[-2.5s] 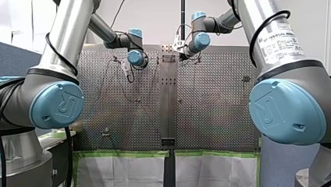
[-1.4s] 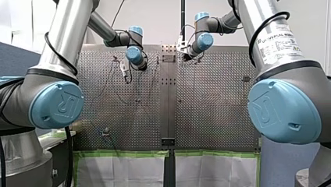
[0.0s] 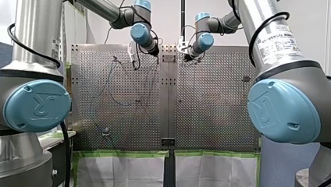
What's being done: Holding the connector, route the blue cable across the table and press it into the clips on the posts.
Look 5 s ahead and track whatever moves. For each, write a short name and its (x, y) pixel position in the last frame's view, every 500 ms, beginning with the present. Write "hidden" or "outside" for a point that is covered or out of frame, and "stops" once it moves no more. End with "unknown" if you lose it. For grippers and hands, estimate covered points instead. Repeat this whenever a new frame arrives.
robot's left gripper: (156, 50) (164, 50) (168, 54) (170, 58) (171, 56) (172, 59) (172, 59) (169, 61) (165, 66) (165, 76) (167, 85)
robot's right gripper: (186, 58) (186, 58) (186, 58) (186, 59) (186, 59) (186, 59) (186, 59) (186, 59) (185, 65) (187, 71) (189, 83)

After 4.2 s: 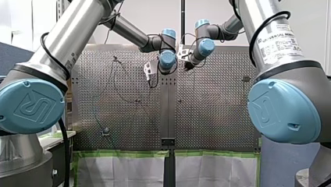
blue cable with connector: (131, 89) (132, 90) (134, 91) (135, 91) (137, 91) (138, 91) (140, 91) stops
robot's left gripper: (165, 70) (166, 79) (169, 93) (170, 101) (172, 102) (172, 100) (169, 99) (167, 99) (169, 102) (170, 100) (179, 99)
robot's right gripper: (186, 67) (188, 76) (190, 87) (194, 97) (196, 99) (199, 102) (202, 101) (205, 98) (206, 98) stops

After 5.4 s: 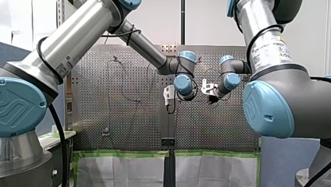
blue cable with connector: (142, 90) (143, 90) (143, 90) (143, 90) (143, 90) (143, 90) (143, 90) (144, 88) (145, 86) (146, 84) (147, 83)
robot's left gripper: (190, 94) (193, 97) (194, 97) (194, 95) (195, 99) (196, 97) (195, 97) (194, 92) (191, 71) (189, 60) (190, 59)
robot's right gripper: (210, 100) (212, 94) (212, 95) (210, 94) (211, 94) (211, 94) (210, 94) (210, 84) (212, 70) (212, 59) (212, 57)

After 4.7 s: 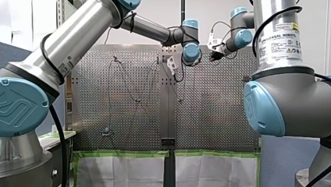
robot's left gripper: (188, 60) (190, 59) (191, 65) (188, 64) (190, 65) (190, 66) (193, 57) (189, 51) (183, 40) (178, 28) (177, 35)

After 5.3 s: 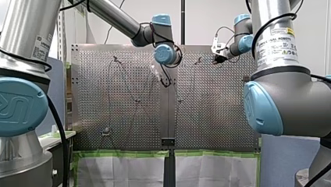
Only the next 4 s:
robot's left gripper: (177, 56) (172, 77) (168, 85) (162, 92) (157, 98) stops

